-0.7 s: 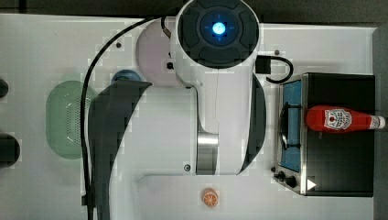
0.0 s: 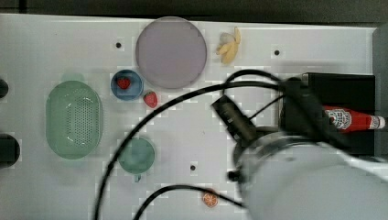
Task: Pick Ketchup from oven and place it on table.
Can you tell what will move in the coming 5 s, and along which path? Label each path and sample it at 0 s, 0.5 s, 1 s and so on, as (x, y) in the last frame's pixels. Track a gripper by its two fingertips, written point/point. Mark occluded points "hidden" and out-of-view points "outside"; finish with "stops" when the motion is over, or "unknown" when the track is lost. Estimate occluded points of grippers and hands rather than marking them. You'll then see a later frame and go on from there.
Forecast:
red ketchup bottle: (342, 119) (342, 119) (342, 119) (342, 119) hidden hidden hidden hidden (291, 97) (265, 105) (240, 112)
gripper: (261, 156)/(229, 113) (332, 134)/(319, 94) (356, 151)/(351, 114) (344, 135)/(341, 102) (336, 129)/(335, 99) (340, 134)/(339, 112) (345, 131)/(344, 108) (335, 122)/(327, 94) (246, 100)/(228, 75) (204, 117)/(187, 99) (211, 131)/(198, 117)

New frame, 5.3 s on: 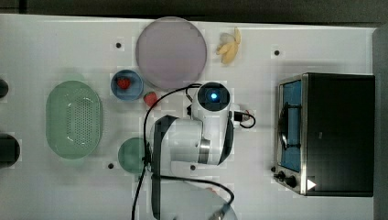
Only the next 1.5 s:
gripper: (211, 135)/(199, 121) (209, 132)/(193, 113) (215, 110)/(195, 87) (219, 81)/(192, 49)

